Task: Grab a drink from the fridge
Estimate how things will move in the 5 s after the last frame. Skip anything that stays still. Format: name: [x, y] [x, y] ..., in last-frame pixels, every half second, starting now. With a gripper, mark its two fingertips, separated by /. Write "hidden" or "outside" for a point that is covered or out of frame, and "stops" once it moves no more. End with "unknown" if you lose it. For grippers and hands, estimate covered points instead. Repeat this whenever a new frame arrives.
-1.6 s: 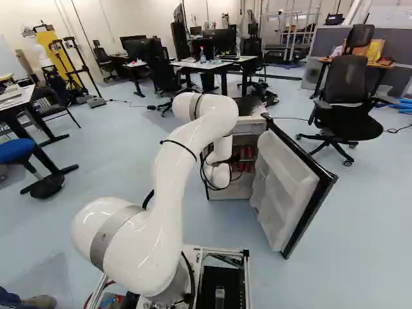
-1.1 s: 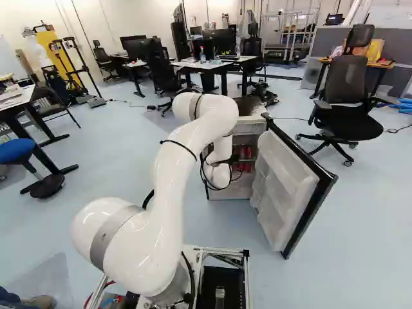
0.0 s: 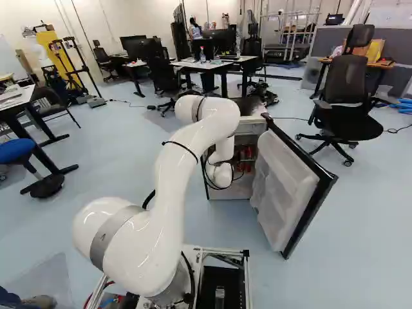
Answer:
black gripper with orange tips: [223, 156]/[245, 156] [224, 155]/[245, 155] [224, 155]/[245, 155] [224, 154]/[245, 154] [224, 153]/[245, 153] [225, 153]/[244, 153] [230, 153]/[240, 153] stops

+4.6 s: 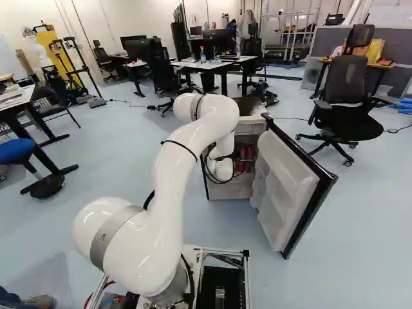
red soda can: [234, 151] [233, 151] [232, 150] [231, 149] [229, 148] [228, 145] [226, 141] [225, 136] [224, 131] [224, 125] [225, 118]
black gripper with orange tips: [230, 151]/[239, 151] [229, 151]/[238, 151] [228, 150]/[237, 150] [226, 149]/[236, 149] [224, 147]/[235, 147] [223, 144]/[233, 144] [221, 141]/[231, 141] [220, 136]/[231, 136] [218, 131]/[231, 131] [218, 125]/[231, 125] [219, 119]/[231, 119]

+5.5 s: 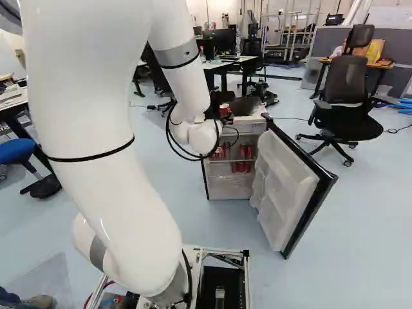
black gripper with orange tips: [219, 114]/[231, 114] [219, 110]/[231, 110] [220, 110]/[232, 110] [219, 109]/[232, 109] [219, 109]/[233, 109] [219, 108]/[233, 108] [217, 108]/[236, 108] [215, 107]/[239, 107] [212, 107]/[243, 107] [223, 106]/[254, 106] [236, 104]/[268, 107]

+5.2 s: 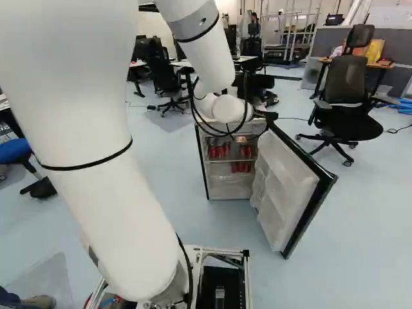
black gripper with orange tips: [241, 104]/[274, 107] [255, 106]/[287, 110] [266, 109]/[297, 116] [275, 113]/[306, 123] [283, 116]/[312, 130] [289, 121]/[317, 137] [295, 125]/[323, 143] [302, 127]/[329, 147] [302, 130]/[329, 152] [304, 131]/[329, 153] [301, 136]/[327, 158]

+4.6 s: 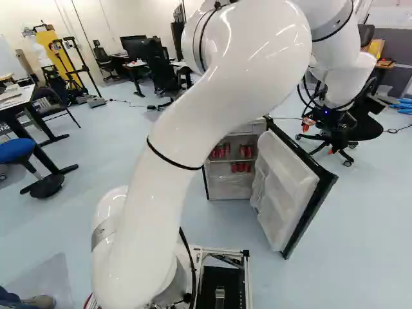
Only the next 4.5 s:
mini fridge door: [289, 187] [289, 187] [289, 187] [289, 187] [289, 187] [285, 188] [278, 189] [272, 189] [266, 189] [256, 187]
black gripper with orange tips: [304, 131]/[329, 153] [301, 137]/[326, 159] [300, 138]/[326, 161] [299, 141]/[324, 163] [299, 142]/[323, 166] [295, 145]/[319, 169] [291, 147]/[313, 171] [287, 148]/[309, 172] [281, 148]/[303, 173] [274, 149]/[294, 174]

